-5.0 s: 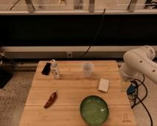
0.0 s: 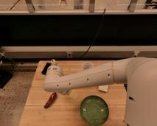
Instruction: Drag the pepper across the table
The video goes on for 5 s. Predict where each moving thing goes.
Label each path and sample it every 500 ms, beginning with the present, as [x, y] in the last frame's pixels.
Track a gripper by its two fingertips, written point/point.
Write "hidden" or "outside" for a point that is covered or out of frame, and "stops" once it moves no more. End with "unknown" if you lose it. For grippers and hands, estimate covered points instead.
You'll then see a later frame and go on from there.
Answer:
robot's right gripper: [76, 99]/[61, 90] [74, 101]/[58, 93] [71, 102]/[56, 96] [69, 104]/[53, 100] [69, 105]/[52, 102] [69, 105]/[53, 102] [70, 104]/[54, 102] [71, 105]/[54, 103] [72, 105]/[55, 104] [71, 105]/[57, 105] [69, 105]/[63, 105]

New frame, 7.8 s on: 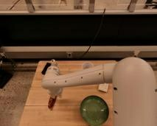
dark red pepper: [52, 101] [52, 101] [52, 101] [53, 101] [57, 99] [61, 96] [63, 95] [65, 94] [68, 94] [69, 94] [71, 95]
robot's right gripper: [66, 98]/[48, 99] [62, 97]/[44, 99] [61, 98]/[46, 100] [57, 99]/[52, 100] [59, 97]/[58, 97] [61, 95]/[60, 95] [63, 94]/[62, 94] [66, 93]/[65, 93] [68, 93]/[67, 93] [70, 94]/[69, 94] [71, 94]/[70, 94]

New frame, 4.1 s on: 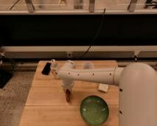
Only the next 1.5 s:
dark red pepper: [68, 94] [70, 95] [71, 95] [73, 95]
robot's right gripper: [68, 93]/[67, 93] [70, 94]/[69, 94] [72, 94]/[71, 94] [73, 94]/[72, 94]

